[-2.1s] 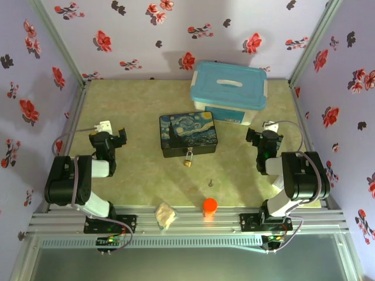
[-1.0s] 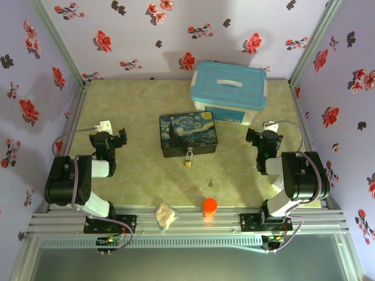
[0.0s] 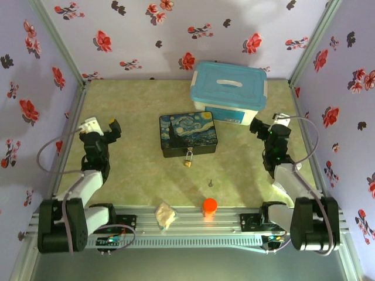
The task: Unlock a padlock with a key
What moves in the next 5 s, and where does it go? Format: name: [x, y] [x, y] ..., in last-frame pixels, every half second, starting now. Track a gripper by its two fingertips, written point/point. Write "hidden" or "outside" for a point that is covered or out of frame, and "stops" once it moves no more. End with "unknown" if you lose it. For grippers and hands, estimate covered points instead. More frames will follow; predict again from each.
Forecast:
small metal key: [211, 183] [211, 183] hidden hidden hidden hidden hidden hidden hidden hidden [171, 153]
robot's left gripper: [90, 127]/[110, 119] [124, 131]/[141, 125] [134, 143]/[153, 137] [144, 147]/[162, 142] [144, 151]/[162, 145] [143, 154]/[159, 149] [148, 154]/[161, 148] [163, 156]/[169, 145] [179, 153]/[177, 139] [177, 147]/[172, 136] [170, 147]/[168, 139]
robot's right gripper: [259, 118]/[279, 125] [226, 144]/[242, 147] [211, 172]/[219, 171] [207, 184]/[215, 183] [211, 185]/[214, 184] [211, 182]/[211, 182] [196, 169]/[196, 169] [185, 157]/[185, 157] [176, 146]/[176, 146] [172, 152]/[172, 152] [173, 154]/[173, 154]

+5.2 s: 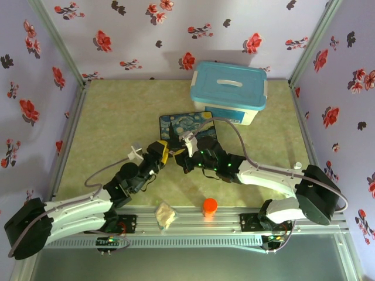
small metal key: [171, 153] [170, 153] [170, 153] [172, 151] [173, 149] [173, 148] [174, 147] [174, 147] [176, 146] [190, 147] [206, 155]
robot's left gripper: [166, 148]/[165, 141] [165, 148]/[165, 145] [164, 146]/[164, 146] [165, 139]/[165, 139] [170, 141]/[170, 141] [170, 138]/[170, 138] [171, 137]/[171, 137] [172, 137]/[172, 137] [168, 135]/[174, 139] [164, 141]/[178, 141] [178, 154]/[188, 157]
robot's right gripper: [174, 155]/[174, 155] [174, 155]/[174, 155] [172, 156]/[175, 153] [176, 148]/[186, 140] [175, 147]/[176, 143] [176, 149]/[177, 145] [175, 150]/[176, 147] [176, 149]/[176, 147] [176, 147]/[176, 147] [193, 148]/[193, 148] [210, 157]/[210, 157]

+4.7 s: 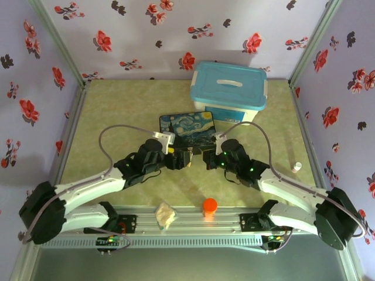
small metal key: [201, 150] [210, 158] [210, 159] [210, 158] [206, 159] [204, 162] [204, 164] [204, 164] [204, 165] [201, 165] [196, 167]
robot's left gripper: [173, 149]/[189, 152] [179, 156]/[190, 160] [182, 159]/[191, 163] [187, 159]/[193, 161] [190, 160]/[194, 161] [192, 160]/[193, 160] [191, 160]/[194, 161] [191, 161]/[195, 161] [191, 162]/[195, 162] [190, 163]/[191, 163] [190, 161]/[191, 161]
robot's right gripper: [203, 152]/[203, 152] [212, 160]/[212, 160] [212, 160]/[212, 160] [211, 160]/[211, 160] [207, 161]/[207, 161] [206, 165]/[206, 165] [205, 166]/[205, 166] [206, 166]/[206, 166] [206, 166]/[206, 166] [201, 167]/[201, 167] [196, 168]/[196, 168]

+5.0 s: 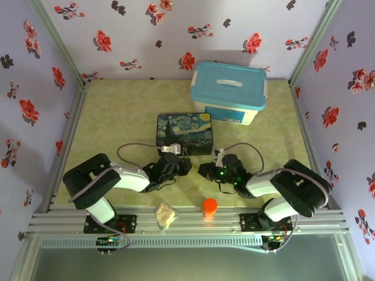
small metal key: [196, 167] [195, 169] [195, 166] [195, 164] [193, 162] [192, 161] [191, 161] [191, 160] [191, 159] [191, 157] [191, 155]
brass padlock: [187, 158] [189, 157] [189, 157] [187, 155] [186, 154] [184, 153] [183, 153] [183, 152] [183, 151] stops
robot's left gripper: [190, 161]/[191, 161] [190, 159]/[192, 158] [190, 158]/[192, 158] [190, 157]/[191, 157] [188, 156]/[190, 155] [186, 155]/[188, 154] [186, 155]/[187, 154] [186, 154]/[188, 154] [187, 154]/[188, 153] [188, 152]/[189, 151] [189, 152]/[190, 151]
robot's right gripper: [196, 168]/[196, 168] [195, 169]/[195, 169] [195, 166]/[195, 166] [194, 164]/[194, 164] [193, 162]/[193, 162] [190, 161]/[190, 161] [190, 162]/[190, 162] [191, 160]/[191, 160] [191, 161]/[191, 161] [192, 158]/[192, 158] [191, 155]/[191, 155]

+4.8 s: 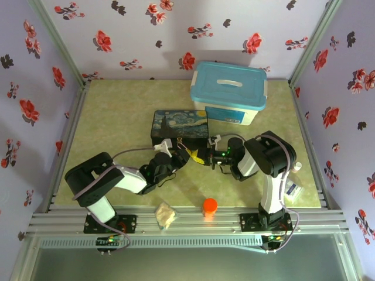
small metal key: [191, 155] [191, 156] [192, 156] [195, 159] [197, 163] [199, 166] hidden hidden hidden hidden hidden
brass padlock: [185, 149] [185, 150] [186, 150] [189, 153] [190, 155] [190, 155] [190, 156] [190, 155] [189, 154] hidden hidden
Starry Night tin box: [180, 129] [180, 129] [182, 130] [185, 132] [186, 133] [186, 133] [186, 133] [186, 133] [185, 133] stops
robot's left gripper: [190, 152]/[190, 151] [189, 153]/[190, 152] [190, 153]/[191, 152] [192, 157]/[193, 157] [194, 158]/[195, 157] [194, 158]/[195, 158] [195, 158]/[196, 157] [195, 157]/[195, 156] [193, 158]/[195, 157] [189, 163]/[190, 162] [185, 164]/[187, 163]
robot's right gripper: [191, 155]/[191, 155] [190, 156]/[190, 156] [191, 156]/[192, 159] [195, 160]/[198, 163] [201, 162]/[208, 163] [202, 168]/[208, 164] [197, 167]/[201, 163] [196, 161]/[197, 160] [194, 163]/[194, 163] [196, 166]/[202, 160] [206, 162]/[212, 159]

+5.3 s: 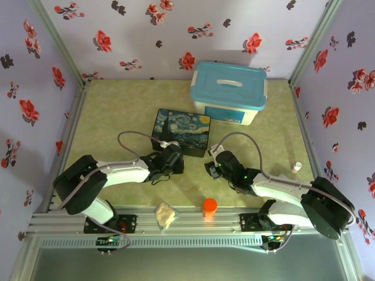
robot's left gripper: [180, 162]/[181, 162] [177, 162]/[181, 162] [171, 163]/[176, 164] [172, 164]/[175, 164] [174, 163]/[179, 164] [171, 160]/[183, 163] [148, 152]/[166, 149] [149, 159]/[164, 155] [150, 159]/[165, 154] [150, 160]/[165, 155] [150, 142]/[168, 140]
robot's right gripper: [207, 162]/[214, 159] [208, 161]/[214, 158] [209, 163]/[214, 160] [210, 162]/[215, 159] [211, 161]/[216, 159] [205, 161]/[215, 157] [184, 156]/[192, 154] [174, 163]/[180, 161] [173, 163]/[178, 161] [174, 160]/[176, 160] [178, 159]/[178, 159]

